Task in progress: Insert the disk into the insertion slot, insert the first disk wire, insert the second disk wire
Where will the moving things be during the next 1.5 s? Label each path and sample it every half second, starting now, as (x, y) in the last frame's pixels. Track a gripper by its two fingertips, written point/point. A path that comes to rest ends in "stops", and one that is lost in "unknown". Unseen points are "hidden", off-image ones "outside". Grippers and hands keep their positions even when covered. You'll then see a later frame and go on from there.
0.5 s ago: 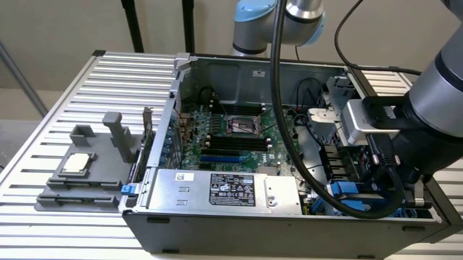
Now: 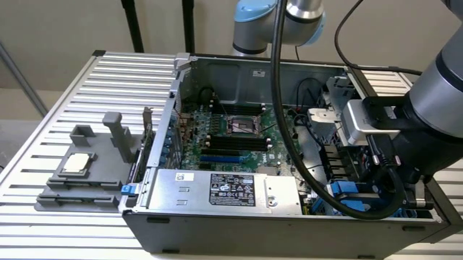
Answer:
black robot gripper: (374, 208)/(369, 196) (373, 206)/(366, 192) (370, 204)/(363, 188) (365, 201)/(359, 185)

